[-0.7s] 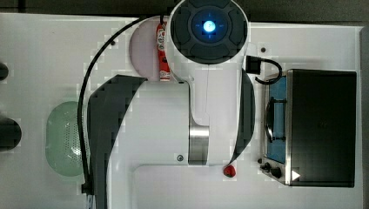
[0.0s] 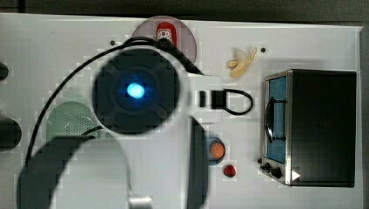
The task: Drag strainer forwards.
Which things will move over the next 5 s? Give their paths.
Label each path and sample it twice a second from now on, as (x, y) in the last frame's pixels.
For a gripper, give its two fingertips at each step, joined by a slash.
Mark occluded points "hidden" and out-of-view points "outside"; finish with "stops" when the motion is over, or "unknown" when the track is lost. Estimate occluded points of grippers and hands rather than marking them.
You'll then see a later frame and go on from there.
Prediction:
green oval strainer: (73, 138) (73, 138) (73, 138) (73, 138) (73, 137) (72, 130) (71, 112) (70, 96) (70, 85) (69, 77) (69, 77)
gripper: (183, 118)/(155, 90) (127, 119)/(104, 96) (90, 130)/(77, 106) (70, 135)/(64, 110) (78, 134)/(76, 111) (73, 128)/(71, 105) (66, 107)/(63, 84) (74, 95)/(72, 72) (73, 82)/(72, 58) (71, 72)/(70, 48) (74, 79)/(72, 55)

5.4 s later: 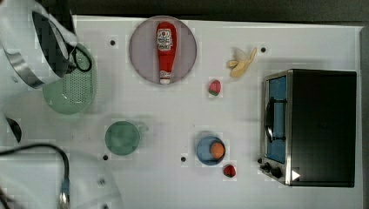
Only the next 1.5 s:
gripper: (70, 64)/(63, 33) (130, 52)/(116, 17) (206, 78)/(189, 46) (215, 98)/(195, 66)

